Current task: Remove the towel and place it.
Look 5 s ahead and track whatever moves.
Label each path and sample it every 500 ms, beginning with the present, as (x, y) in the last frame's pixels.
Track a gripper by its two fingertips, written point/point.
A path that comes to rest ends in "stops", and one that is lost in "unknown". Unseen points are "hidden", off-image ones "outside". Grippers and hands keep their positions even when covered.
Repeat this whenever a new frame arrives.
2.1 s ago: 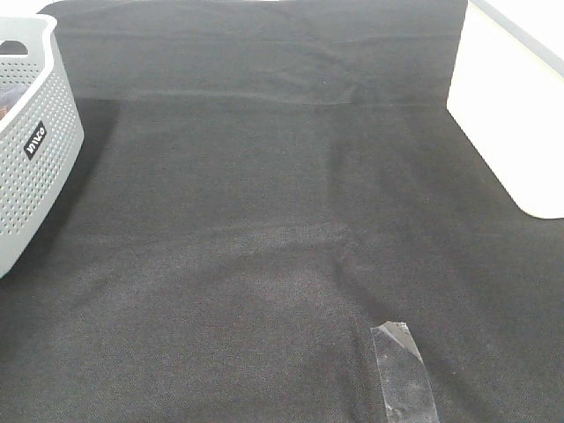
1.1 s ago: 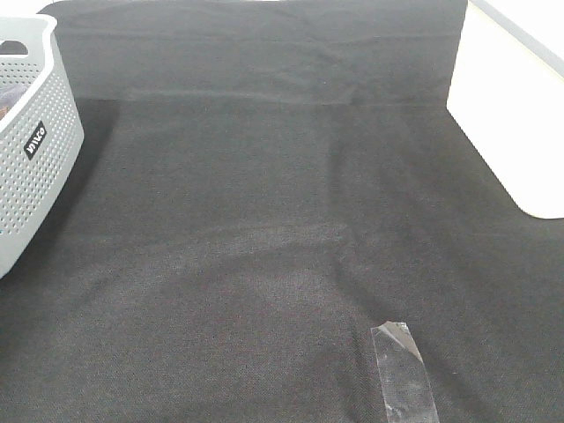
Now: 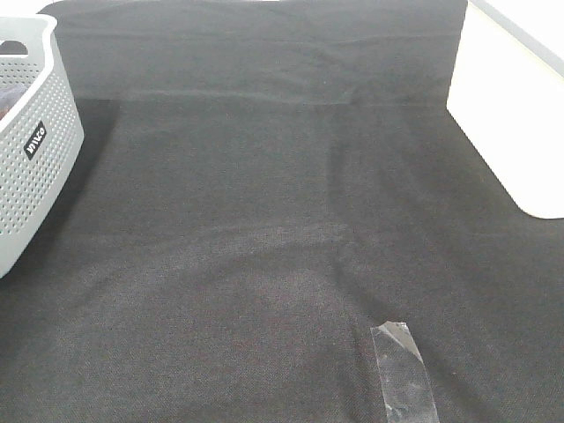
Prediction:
brown towel: (2, 114) hidden hidden (12, 14) (31, 46) (104, 75) (148, 93) stops
right gripper: outside outside outside outside outside outside outside (445, 69)/(414, 116) (381, 110)/(344, 169) (297, 166)/(261, 225) (246, 162)/(221, 198)

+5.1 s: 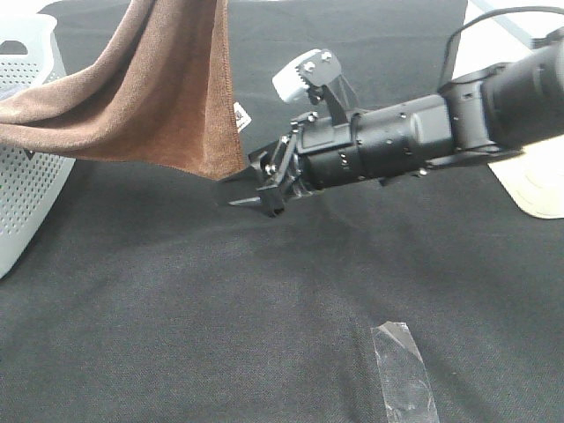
brown towel: (148, 95) (146, 94) (148, 94) (154, 75) (159, 57) (137, 43) (258, 62) (223, 70) (199, 69) (268, 57) (279, 54)
right gripper: (240, 160)/(216, 194) (214, 159)/(202, 175) (219, 169)/(217, 176) (280, 108)/(280, 115) (342, 48)/(344, 55) outside outside outside outside outside outside

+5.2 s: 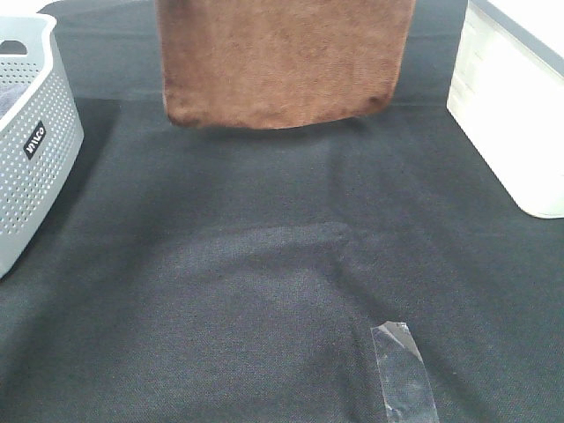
brown towel: (283, 53) (273, 50) (262, 51) (262, 57) (275, 60) (297, 61) (323, 63) (305, 97) (287, 172) (286, 271) (289, 298)
left gripper: outside outside outside outside outside outside outside (118, 25)/(116, 34) (98, 143)/(96, 152) (100, 289)/(98, 300) (110, 402)/(107, 408)
right gripper: outside outside outside outside outside outside (555, 9)/(557, 15) (551, 52)/(552, 60) outside outside outside

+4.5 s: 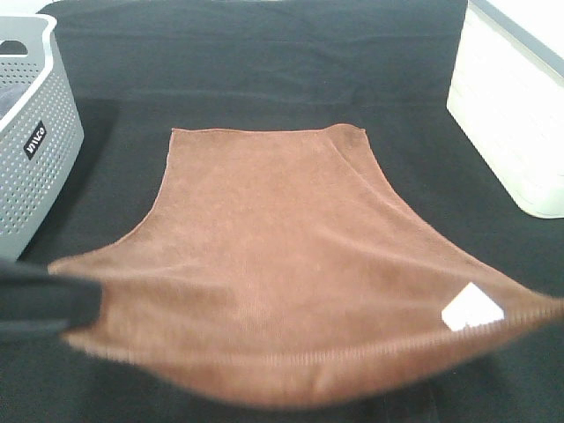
brown towel: (286, 278) (289, 300) (295, 303) (299, 304) (296, 303) (293, 302) stops
left gripper: (100, 299)/(99, 309) (110, 409)/(108, 415) outside outside outside outside outside (100, 165)/(92, 183) outside outside outside
right gripper: outside outside outside outside outside outside (535, 364)/(555, 421) (520, 246)/(522, 327) (528, 130)/(539, 182) (538, 60)/(561, 83) outside

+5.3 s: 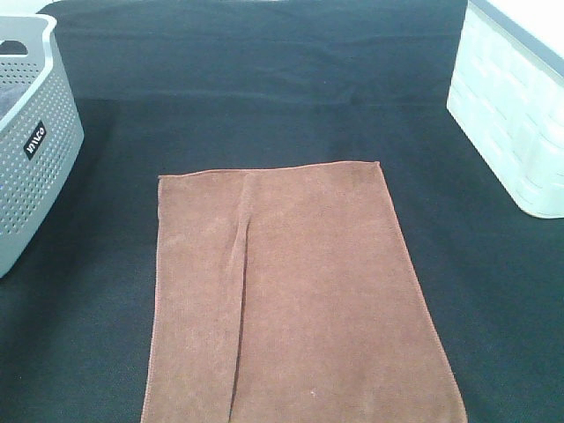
left gripper: outside outside outside (80, 30)/(30, 53) (155, 77)/(102, 94) (189, 119)/(141, 133) (191, 163)/(145, 173) (191, 182)/(146, 188) (189, 183)/(148, 189) (186, 185)/(151, 190) (187, 188)/(158, 193)
right gripper: outside outside outside outside (415, 47)/(451, 56) (379, 91)/(409, 99) (370, 133)/(400, 138) (367, 156)/(395, 162) (357, 169)/(386, 170) (344, 170)/(372, 168) (346, 174)/(370, 170)

